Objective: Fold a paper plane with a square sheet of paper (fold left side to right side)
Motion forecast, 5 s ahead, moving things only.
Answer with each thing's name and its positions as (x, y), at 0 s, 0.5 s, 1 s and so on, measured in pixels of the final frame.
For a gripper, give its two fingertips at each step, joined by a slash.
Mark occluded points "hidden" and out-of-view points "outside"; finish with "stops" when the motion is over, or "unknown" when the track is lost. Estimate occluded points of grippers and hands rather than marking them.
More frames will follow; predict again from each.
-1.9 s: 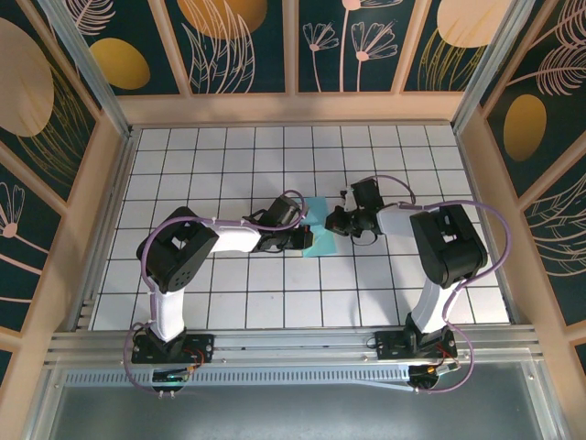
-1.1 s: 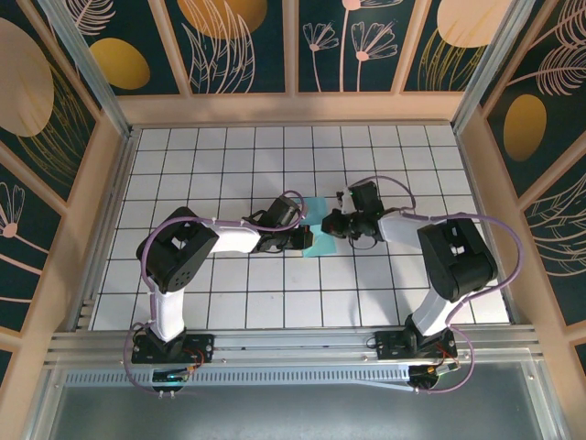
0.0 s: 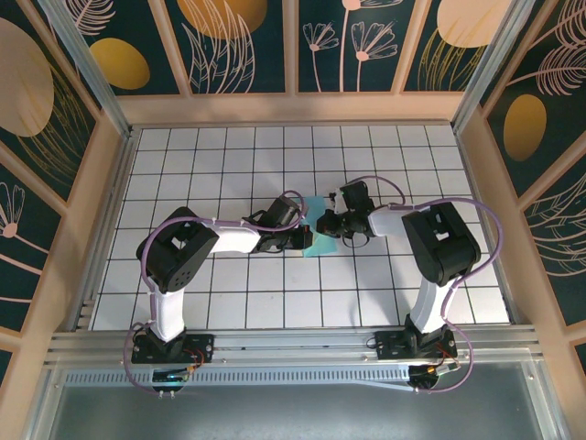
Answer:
robot's left gripper: (309, 241)/(309, 241) (309, 240)/(309, 240) (309, 240)/(309, 240) (308, 239)/(308, 239) (308, 244)/(308, 244) (308, 249)/(308, 249) (307, 249)/(307, 249) (305, 255)/(305, 255) (285, 228)/(293, 228) (284, 229)/(298, 227) (299, 225)/(308, 224)
robot's right gripper: (318, 229)/(318, 229) (327, 224)/(327, 224) (333, 219)/(333, 219) (321, 229)/(321, 229) (320, 229)/(320, 229) (320, 229)/(320, 229) (320, 229)/(320, 229) (320, 228)/(320, 228) (317, 215)/(326, 218) (340, 201)/(359, 208) (343, 204)/(361, 212)

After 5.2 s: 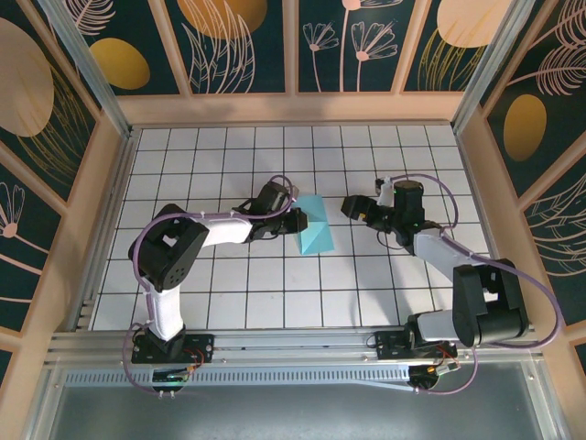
light blue paper sheet: (312, 225) (303, 225) (297, 223) (297, 225) (297, 225) (297, 225) (299, 229) (302, 207) (305, 184) (308, 170) (309, 160)
robot's left gripper: (304, 222)/(306, 222) (293, 220)/(293, 220) (290, 220)/(290, 220) (290, 220)/(290, 220) (289, 220)/(289, 220) (286, 225)/(286, 225) (285, 230)/(285, 230) (278, 226)/(285, 225) (248, 199)/(272, 194) (252, 190)/(265, 189) (289, 185)/(295, 187)
robot's right gripper: (342, 205)/(358, 212) (323, 217)/(335, 223) (307, 210)/(318, 215) (298, 209)/(308, 215) (298, 208)/(306, 213) (297, 210)/(304, 215) (297, 216)/(303, 219) (301, 217)/(301, 218) (306, 188)/(306, 188) (328, 155)/(328, 155) (324, 155)/(324, 155)

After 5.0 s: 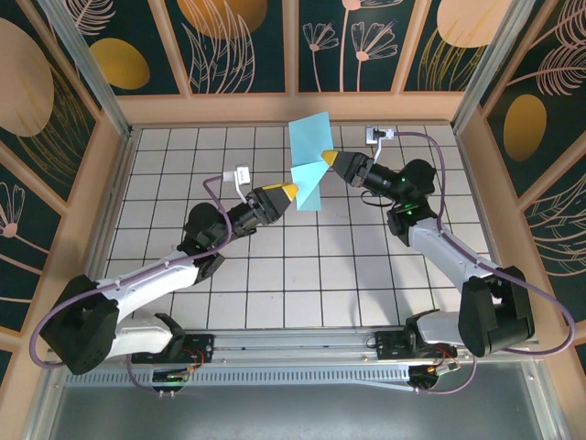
light blue paper sheet: (309, 160) (308, 165) (305, 168) (296, 175) (285, 189) (282, 202) (277, 221) (291, 222) (300, 222) stops
robot's left gripper: (289, 185)/(295, 187) (298, 181)/(301, 182) (298, 182)/(298, 182) (287, 187)/(287, 187) (280, 196)/(280, 196) (281, 209)/(281, 209) (280, 225)/(280, 225) (307, 226)/(311, 226) (314, 216)/(329, 215) (283, 193)/(297, 188) (264, 211)/(277, 205)
robot's right gripper: (324, 155)/(324, 155) (321, 157)/(321, 157) (320, 160)/(320, 160) (341, 160)/(355, 162) (375, 173)/(404, 182) (391, 174)/(421, 187) (396, 175)/(424, 190) (392, 177)/(418, 192) (388, 172)/(413, 186) (348, 195)/(354, 198) (315, 222)/(315, 222)

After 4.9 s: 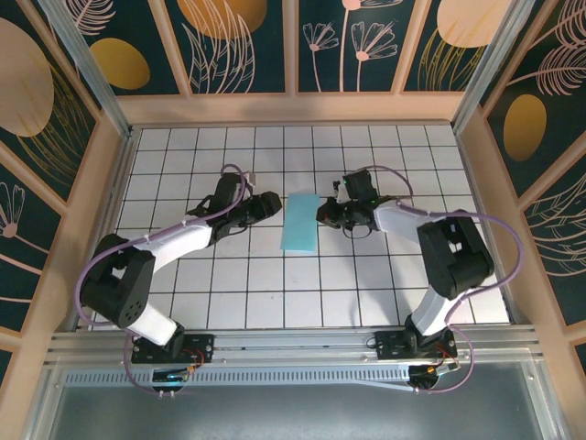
robot's left gripper: (265, 209)/(279, 203) (264, 214)/(276, 207) (265, 216)/(276, 211) (275, 226)/(284, 221) (279, 226)/(289, 222) (283, 231)/(290, 228) (286, 226)/(290, 224) (287, 226)/(287, 226) (282, 228)/(282, 228) stops
robot's right gripper: (317, 219)/(317, 219) (315, 223)/(315, 223) (316, 226)/(316, 227) (316, 226)/(316, 226) (316, 226)/(316, 226) (315, 226)/(315, 226) (315, 226)/(315, 226) (315, 213)/(324, 214) (311, 228)/(324, 219) (297, 265)/(307, 250) (288, 253)/(297, 240)

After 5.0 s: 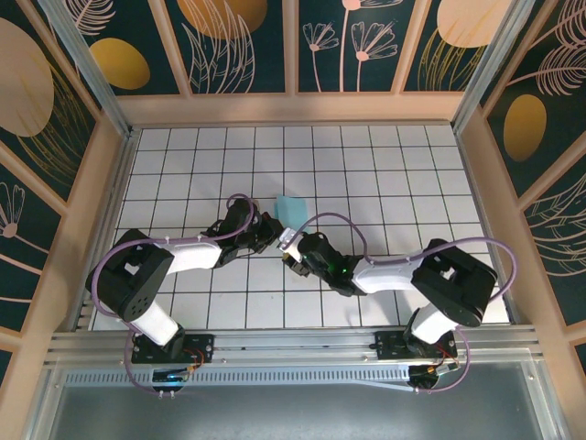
robot's left gripper: (283, 229)/(283, 229) (283, 229)/(283, 229) (279, 231)/(283, 227) (272, 211)/(274, 209) (293, 210)/(293, 210) (294, 222)/(294, 222) stops
robot's right gripper: (288, 253)/(297, 240) (286, 246)/(291, 240) (290, 243)/(290, 243) (295, 244)/(295, 244) (296, 249)/(296, 249) (297, 251)/(297, 251) (301, 245)/(301, 245) (304, 241)/(304, 241) (307, 239)/(307, 239) stops

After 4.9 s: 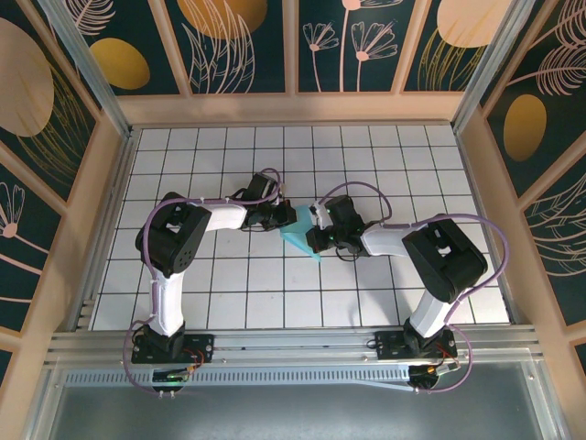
robot's left gripper: (295, 220)/(295, 220) (295, 220)/(295, 220) (294, 220)/(295, 219) (278, 193)/(279, 192) (283, 229)/(284, 229) (296, 233)/(297, 233) (299, 235)/(301, 235) stops
robot's right gripper: (308, 238)/(308, 238) (308, 237)/(308, 237) (308, 239)/(309, 239) (308, 239)/(308, 239) (308, 239)/(308, 239) (308, 239)/(308, 239) (307, 239)/(307, 239) (307, 239)/(307, 239) (307, 239)/(307, 239) (305, 236)/(308, 235) (312, 225)/(321, 223)

